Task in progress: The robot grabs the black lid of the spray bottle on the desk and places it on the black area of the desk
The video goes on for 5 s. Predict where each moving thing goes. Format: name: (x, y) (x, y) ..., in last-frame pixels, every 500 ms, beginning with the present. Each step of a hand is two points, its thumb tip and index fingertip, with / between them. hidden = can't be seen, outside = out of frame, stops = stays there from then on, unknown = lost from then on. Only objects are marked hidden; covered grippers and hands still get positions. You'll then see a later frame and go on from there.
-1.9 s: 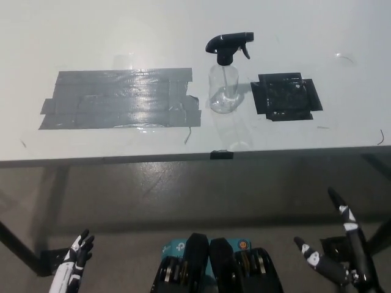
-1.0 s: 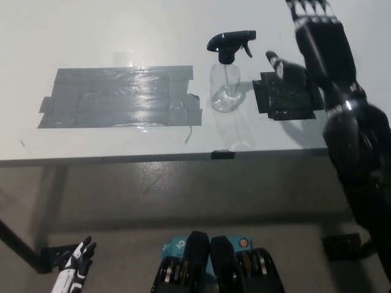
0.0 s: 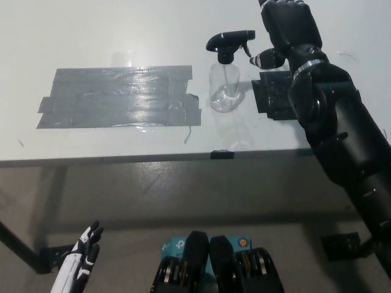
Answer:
left robot hand: (97, 245)/(97, 222) (98, 241)/(100, 218) (101, 237)/(102, 213) (107, 237)/(103, 210) (111, 237)/(105, 210) (114, 237)/(106, 211) (112, 236)/(106, 209) (113, 236)/(107, 209) (112, 235)/(107, 208) (112, 236)/(108, 209) (116, 237)/(111, 210)
right robot hand: (251, 60)/(252, 0) (252, 59)/(249, 0) (249, 69)/(247, 1) (241, 71)/(238, 1) (237, 70)/(232, 0) (235, 72)/(229, 2) (235, 71)/(227, 2) (236, 67)/(229, 0) (237, 63)/(231, 0) (255, 60)/(251, 34) (257, 63)/(254, 44)

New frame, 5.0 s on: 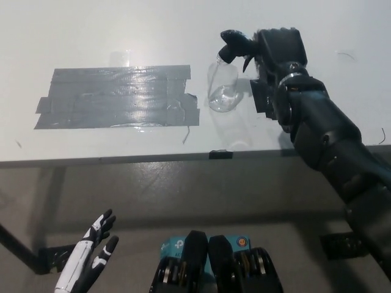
black spray lid with tube: (236, 49) (229, 54) (229, 56) (229, 56) (230, 56) (232, 51) (234, 43) (239, 37) (248, 24) hidden hidden
left robot hand: (116, 237)/(111, 210) (116, 236)/(112, 208) (117, 236)/(112, 207) (118, 234)/(112, 205) (117, 233)/(112, 204) (117, 231)/(112, 202) (117, 230)/(113, 201) (119, 229)/(113, 200) stops
right robot hand: (257, 63)/(254, 44) (241, 29)/(236, 14) (249, 5)/(246, 0) (225, 0)/(244, 0) (196, 31)/(219, 0) (221, 71)/(233, 7) (223, 60)/(226, 18) (227, 48)/(227, 22) (235, 25)/(239, 11) (257, 0)/(261, 0) (318, 0)/(324, 0)

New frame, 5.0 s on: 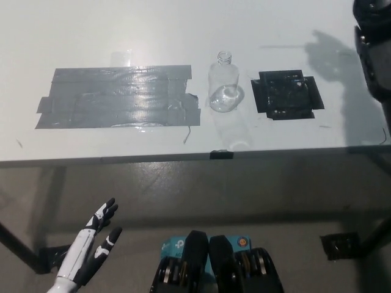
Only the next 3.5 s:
black spray lid with tube: hidden (319, 86) (304, 89) (296, 91) stops
left robot hand: (120, 228)/(114, 199) (116, 230)/(111, 202) (115, 230)/(111, 203) (116, 230)/(111, 202) (116, 218)/(113, 191) (117, 195)/(117, 169) (119, 193)/(118, 166) (119, 206)/(116, 179)
right robot hand: (318, 0)/(324, 0) (311, 79)/(316, 62) (293, 85)/(319, 57) (290, 64)/(335, 33) (306, 33)/(368, 0) (306, 90)/(376, 37) (288, 179)/(348, 112) (277, 203)/(324, 141)

